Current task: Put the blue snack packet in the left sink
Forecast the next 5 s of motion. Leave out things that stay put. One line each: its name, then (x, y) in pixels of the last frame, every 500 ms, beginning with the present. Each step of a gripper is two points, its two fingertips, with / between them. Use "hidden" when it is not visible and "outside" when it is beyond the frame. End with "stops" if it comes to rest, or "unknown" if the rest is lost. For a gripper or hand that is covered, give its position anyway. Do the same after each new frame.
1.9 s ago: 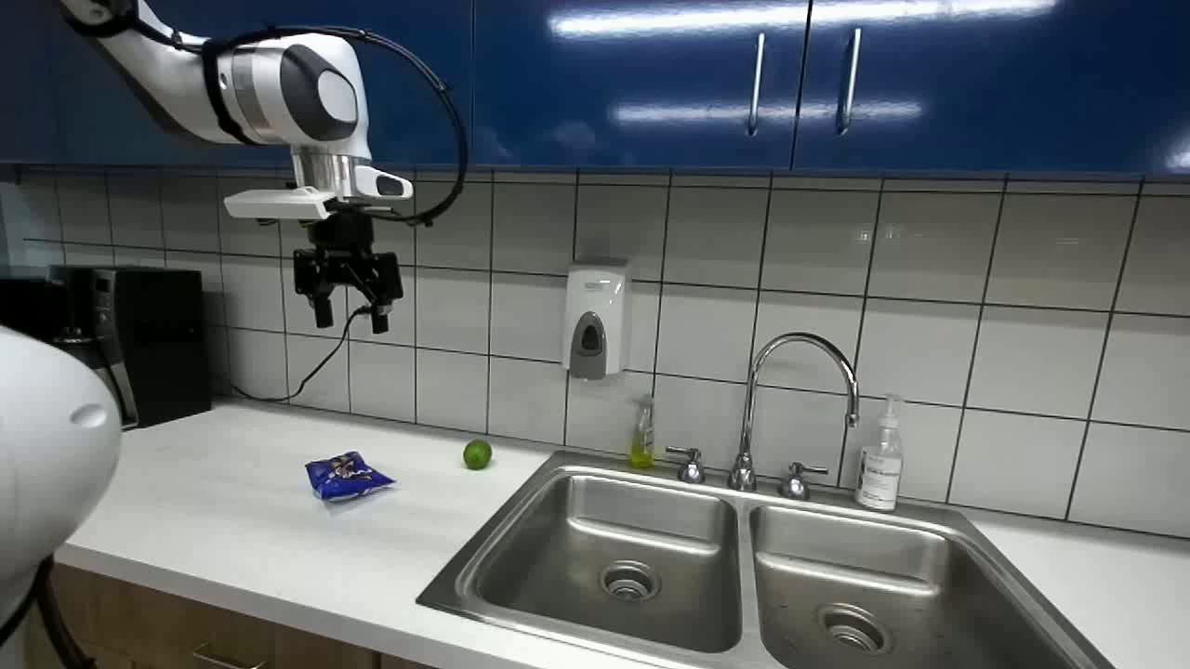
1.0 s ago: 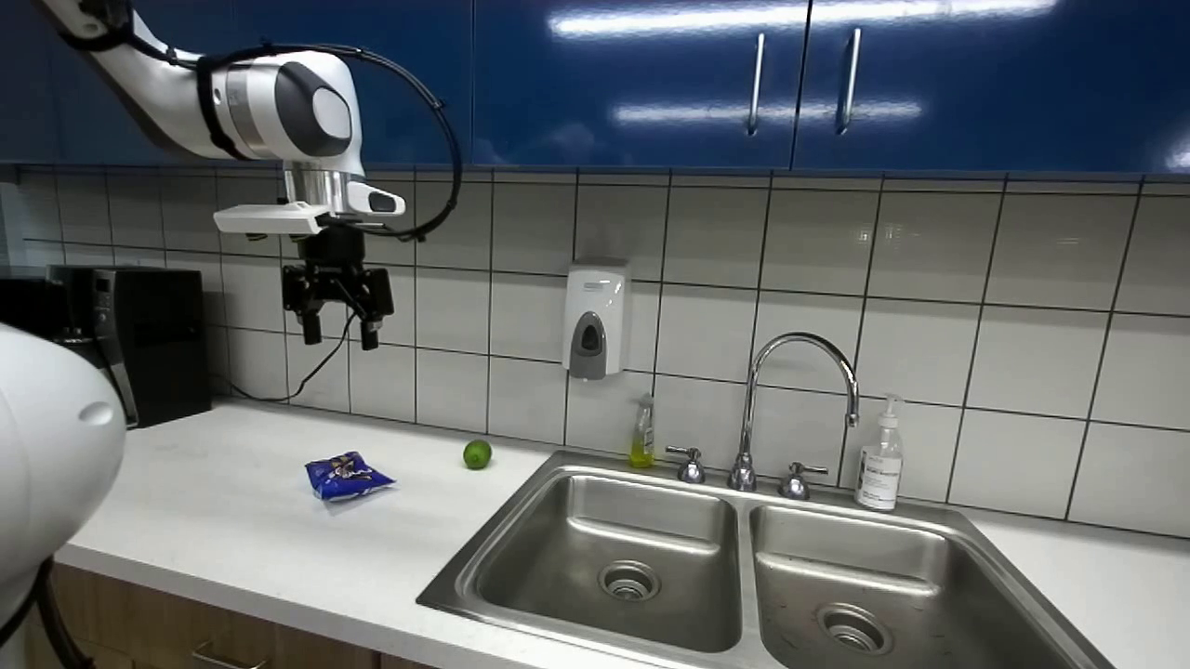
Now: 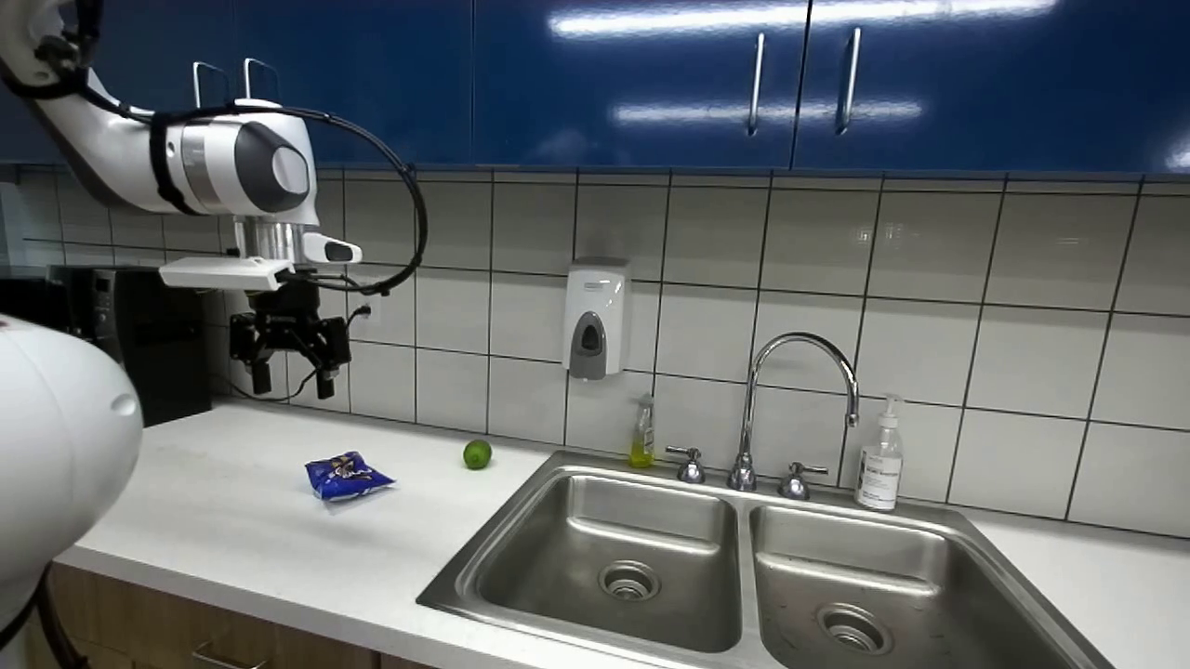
blue snack packet: (348, 478) (348, 478) (348, 478) (348, 478) (348, 478) (348, 478) (351, 479) (358, 480) (363, 481) (369, 472) (375, 443)
gripper: (327, 395)/(266, 392) (326, 426)/(267, 422) (345, 430)/(290, 428) (346, 436)/(294, 434) (363, 444)/(314, 442) (387, 458)/(340, 458) (387, 463)/(342, 463) (377, 471)/(352, 471) (365, 476)/(364, 476) (370, 471)/(370, 471) (375, 431)/(375, 431)

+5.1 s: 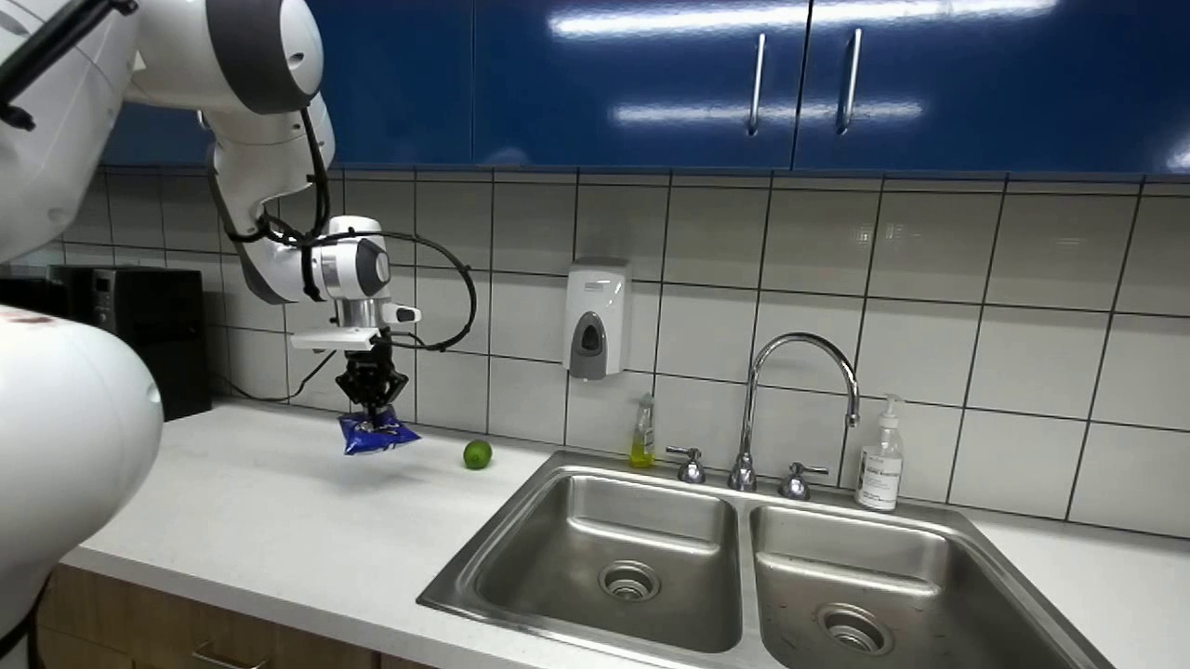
blue snack packet: (376, 433) (411, 440) (449, 451) (488, 462) (526, 474) (560, 488) (573, 497) (576, 504) (584, 522) (596, 547) (608, 573)
gripper: (377, 426)/(377, 426) (411, 434)/(411, 434) (464, 446)/(464, 446) (501, 459)/(500, 459) (529, 470)/(528, 470) (565, 485)/(564, 484) (580, 497)/(580, 497) (579, 498)/(579, 498) (579, 519)/(579, 519) (587, 548)/(587, 548) (608, 570)/(608, 570)

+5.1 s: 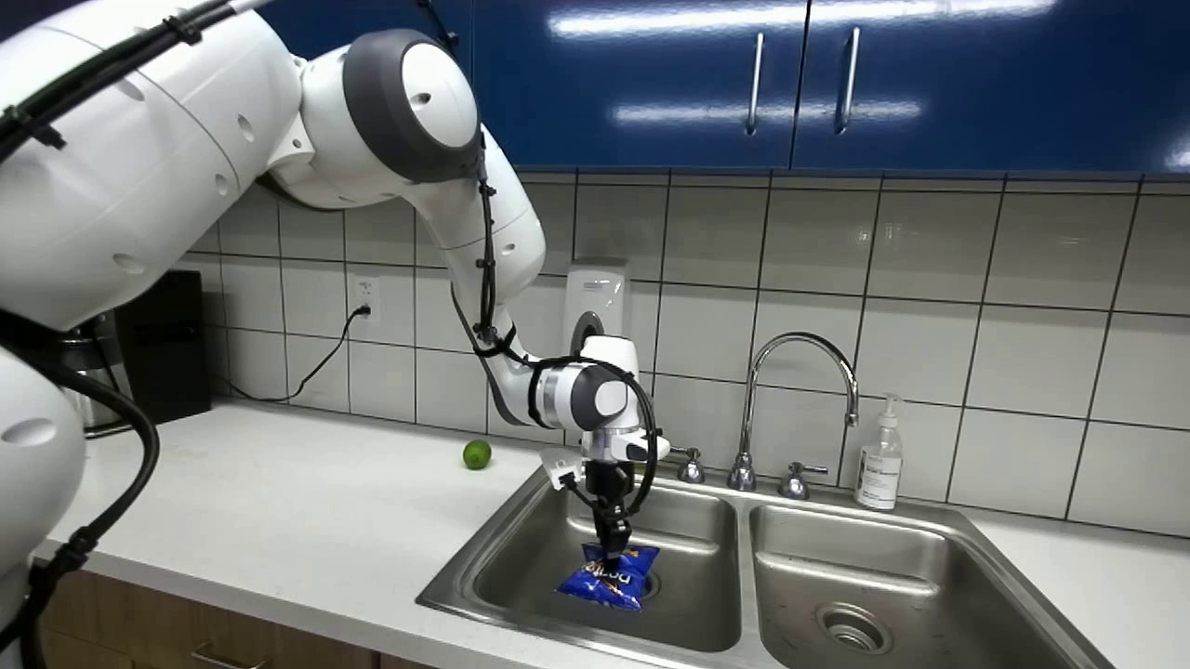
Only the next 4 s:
blue snack packet: (610, 576) (617, 590) (625, 604) stops
gripper: (611, 573)/(611, 572) (620, 596)/(620, 596) (627, 604)/(627, 603) (635, 607)/(623, 590) (639, 593)/(620, 566) (643, 570)/(622, 545) (637, 556)/(605, 535) (626, 553)/(586, 535) (606, 558)/(562, 539)

